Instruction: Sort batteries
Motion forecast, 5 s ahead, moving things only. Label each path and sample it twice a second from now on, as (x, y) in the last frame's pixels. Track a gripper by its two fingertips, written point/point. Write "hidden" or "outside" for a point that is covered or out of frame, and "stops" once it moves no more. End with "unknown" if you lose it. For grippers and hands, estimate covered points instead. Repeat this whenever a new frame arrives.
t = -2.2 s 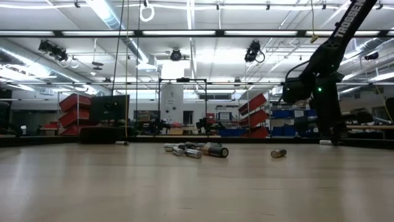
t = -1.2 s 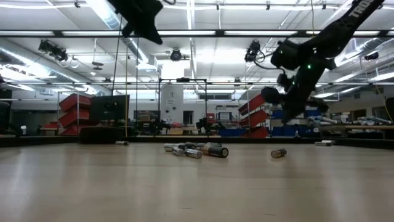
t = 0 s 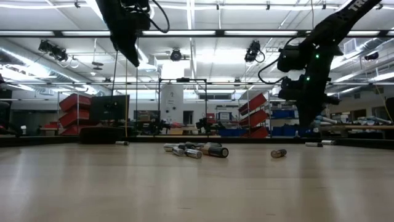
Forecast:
silver and black battery: (314, 144) (315, 144) (316, 145) (315, 145) (286, 121) (227, 55) (201, 12) (193, 17) (186, 22) (181, 26) (180, 28)
robot's left gripper: (136, 67)/(136, 67) (130, 68)/(130, 68) (130, 68)/(130, 68) (132, 68)/(132, 68) (155, 74)/(155, 74) (185, 47)/(185, 47) (187, 32)/(186, 27) (187, 28)/(184, 22) (187, 31)/(184, 24) (187, 34)/(184, 28) (187, 39)/(184, 33)
robot's right gripper: (302, 128)/(304, 128) (310, 133)/(315, 130) (316, 150)/(321, 146) (316, 151)/(316, 151) (293, 133)/(293, 133) (215, 33)/(215, 33) (193, 6)/(193, 6) (180, 14)/(180, 14) (178, 23)/(178, 23) (178, 25)/(178, 25) (178, 28)/(178, 28)

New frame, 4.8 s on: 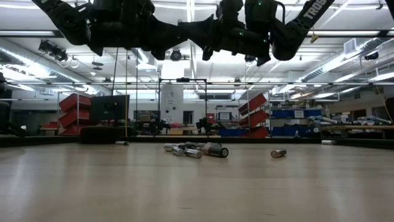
silver and black battery: (180, 28) (180, 30) (158, 36) (129, 35) hidden hidden hidden hidden hidden hidden hidden
robot's left gripper: (187, 37)/(184, 32) (187, 39)/(185, 35) (184, 41)/(183, 40) (128, 41)/(128, 40) outside outside outside outside (59, 50)/(55, 47) (96, 15)/(97, 16) outside
robot's right gripper: (178, 27)/(178, 27) (178, 28)/(178, 29) (179, 26)/(178, 30) (192, 37)/(191, 41) (195, 45)/(194, 49) (194, 42)/(193, 46) (194, 41)/(192, 45) (192, 51)/(193, 54) (186, 33)/(188, 36) (148, 54)/(152, 56) (122, 91)/(127, 94)

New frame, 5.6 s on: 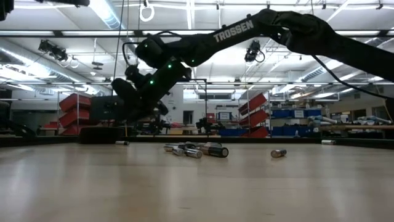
robot's left gripper: (89, 4)/(90, 3) (82, 47)/(84, 47) (105, 61)/(105, 61) (115, 90)/(115, 90) (111, 123)/(111, 123) (122, 123)/(119, 124) (122, 132)/(118, 133) (124, 132)/(120, 133) (121, 143)/(117, 145) (119, 146)/(116, 147) (117, 146)/(117, 146)
robot's right gripper: (119, 120)/(126, 122) (146, 110)/(151, 111) (203, 67)/(204, 67) (212, 29)/(213, 31) (223, 45)/(223, 46) stops

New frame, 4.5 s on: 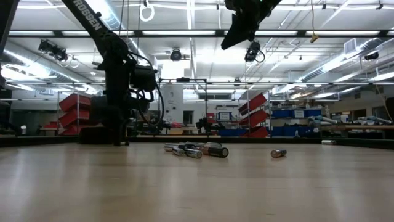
robot's left gripper: (119, 146)/(116, 147) (118, 146)/(117, 146) (121, 136)/(121, 136) (85, 76)/(85, 76) outside outside outside (119, 44)/(116, 47) (129, 44)/(128, 46) (129, 45)/(127, 47) (121, 49)/(119, 51)
robot's right gripper: (222, 46)/(222, 48) (221, 46)/(222, 47) (222, 47)/(223, 48) (228, 53)/(229, 54) (226, 51)/(226, 52) (224, 50)/(225, 51) (226, 51)/(227, 52) (273, 75)/(275, 75) (309, 105)/(310, 105) (309, 111)/(311, 111) (309, 116)/(311, 116)

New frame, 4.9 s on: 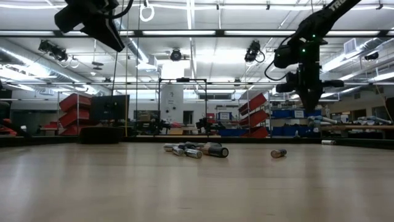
robot's left gripper: (123, 48)/(121, 51) (119, 46)/(117, 49) (117, 33)/(117, 36) (115, 30)/(115, 33) (115, 30)/(115, 33) (113, 32)/(113, 35) stops
robot's right gripper: (308, 113)/(310, 113) (316, 124)/(318, 124) (269, 122)/(270, 122) (291, 122)/(292, 120) (316, 134)/(317, 133) (327, 135)/(329, 134) (326, 143)/(328, 142) (325, 142)/(326, 141) (325, 140)/(326, 139) (321, 147)/(323, 146) (311, 137)/(312, 136)

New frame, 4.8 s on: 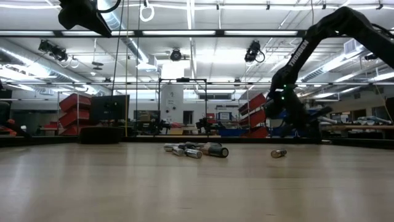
thick silver battery: (326, 142) (326, 142) (326, 142) (326, 142) (325, 141) (248, 142) (162, 142) (75, 142) (43, 142) (51, 142) (59, 142)
robot's left gripper: (111, 34)/(111, 37) (110, 34)/(111, 37) (110, 34)/(110, 37) (106, 37)/(106, 39) (105, 37)/(105, 40) (106, 37)/(106, 39) (102, 55)/(102, 57) (85, 87)/(85, 87) (24, 92)/(24, 92) (49, 103)/(49, 103) (51, 124)/(51, 124)
robot's right gripper: (319, 145)/(321, 144) (316, 130)/(317, 130) (321, 134)/(321, 133) (327, 140)/(328, 140) (325, 146)/(327, 146) (302, 121)/(304, 120) (246, 92)/(248, 92) (222, 73)/(223, 73) (212, 64)/(213, 64) (209, 62)/(210, 62) (204, 58)/(205, 59)

